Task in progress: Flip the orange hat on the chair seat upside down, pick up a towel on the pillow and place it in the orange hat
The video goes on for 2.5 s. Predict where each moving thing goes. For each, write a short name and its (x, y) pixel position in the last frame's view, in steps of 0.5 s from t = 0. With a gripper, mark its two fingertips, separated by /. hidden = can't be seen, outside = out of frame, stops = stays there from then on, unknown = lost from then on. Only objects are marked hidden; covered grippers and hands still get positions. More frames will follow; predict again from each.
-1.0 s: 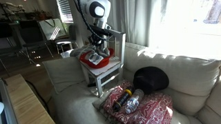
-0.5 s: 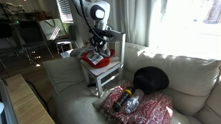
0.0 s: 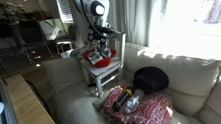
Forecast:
gripper: (100, 49)/(91, 47) (101, 44)/(90, 42) (109, 29)/(97, 29) (111, 10)/(97, 12) (106, 2)/(91, 3) outside

